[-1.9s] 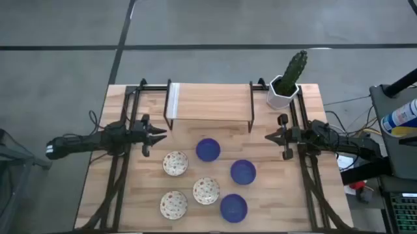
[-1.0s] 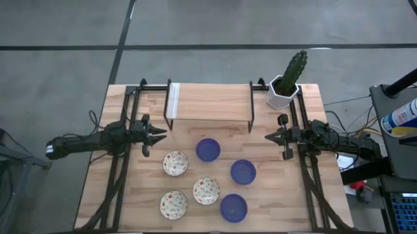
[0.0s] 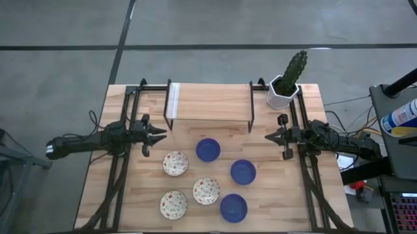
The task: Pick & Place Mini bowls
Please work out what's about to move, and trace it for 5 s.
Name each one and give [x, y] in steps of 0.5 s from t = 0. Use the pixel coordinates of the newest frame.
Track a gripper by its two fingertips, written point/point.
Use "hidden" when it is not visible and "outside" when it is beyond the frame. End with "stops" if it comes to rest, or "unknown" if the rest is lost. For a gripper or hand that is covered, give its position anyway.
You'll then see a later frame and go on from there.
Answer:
blue mini bowl: [243, 172] [243, 172] [243, 172] [243, 172] [243, 172] [243, 172] [243, 172] [242, 170] [239, 164] [234, 152] [231, 119]
robot's right gripper: [265, 137]/[265, 137] [265, 137]/[265, 137] [265, 141]/[265, 141] [268, 156]/[266, 153] [262, 171]/[259, 166] [253, 176]/[250, 172] [252, 182]/[249, 179] [250, 181]/[249, 180] [248, 176]/[248, 176] [239, 165]/[239, 165] [233, 130]/[233, 130]

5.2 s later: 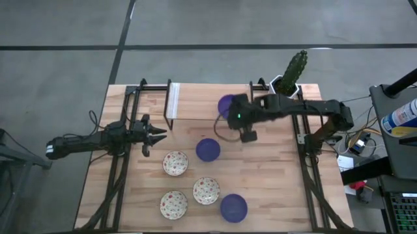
blue mini bowl: [231, 107] [235, 95] stops
robot's right gripper: [234, 120]/[234, 120] [236, 107]/[236, 107] [237, 110]/[237, 110] [237, 109]/[237, 109] [238, 110]/[238, 107] [232, 115]/[231, 110] [235, 161]/[233, 156] [246, 201]/[242, 196] [248, 214]/[245, 211] [248, 217]/[245, 215] [246, 218]/[244, 216]

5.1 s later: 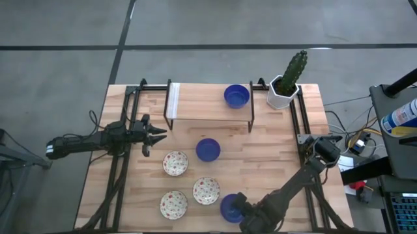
blue mini bowl: [233, 208] [233, 208] [235, 203] [234, 191] [234, 157] [235, 112] [235, 86] [236, 86] [237, 88] [237, 90] [237, 92]
robot's right gripper: [246, 219]/[244, 216] [246, 218]/[243, 216] [243, 215]/[243, 214] [242, 206]/[242, 206] [242, 171]/[242, 171] [239, 124]/[239, 124] [237, 100]/[237, 100] [239, 96]/[239, 96] [238, 98]/[238, 98] stops

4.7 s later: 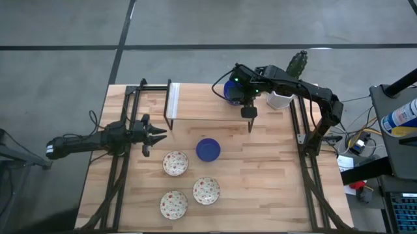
robot's right gripper: [238, 101]/[238, 101] [238, 101]/[238, 99] [238, 103]/[237, 99] [238, 96]/[238, 96] [238, 98]/[238, 98] [238, 100]/[238, 100] [233, 103]/[233, 103] [225, 140]/[224, 138] [220, 161]/[216, 156] [219, 164]/[216, 161] [216, 163]/[213, 160]

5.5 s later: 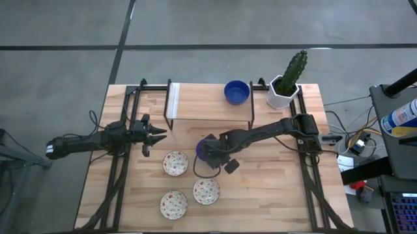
blue mini bowl: [208, 150] [208, 150] [208, 150] [210, 148] [217, 141] [227, 115] [235, 92] [237, 84] [238, 86] [238, 89] [238, 91]
robot's right gripper: [215, 160]/[212, 157] [215, 160]/[213, 157] [216, 159]/[215, 158] [217, 158]/[217, 158] [223, 155]/[223, 155] [230, 129]/[230, 129] [237, 105]/[237, 105] [239, 95]/[239, 95] [237, 98]/[237, 98] [240, 99]/[240, 99] [241, 100]/[240, 98]

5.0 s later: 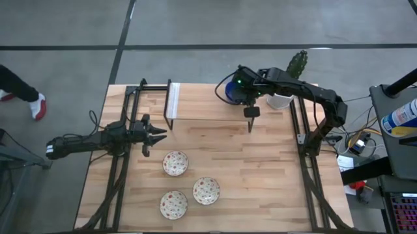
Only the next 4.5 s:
robot's right gripper: [241, 100]/[240, 98] [240, 96]/[240, 93] [239, 96]/[239, 95] [238, 99]/[238, 99] [238, 101]/[238, 101] [243, 117]/[243, 117] [255, 128]/[255, 128] [266, 130]/[266, 130] [268, 130]/[268, 130] [264, 130]/[264, 130]

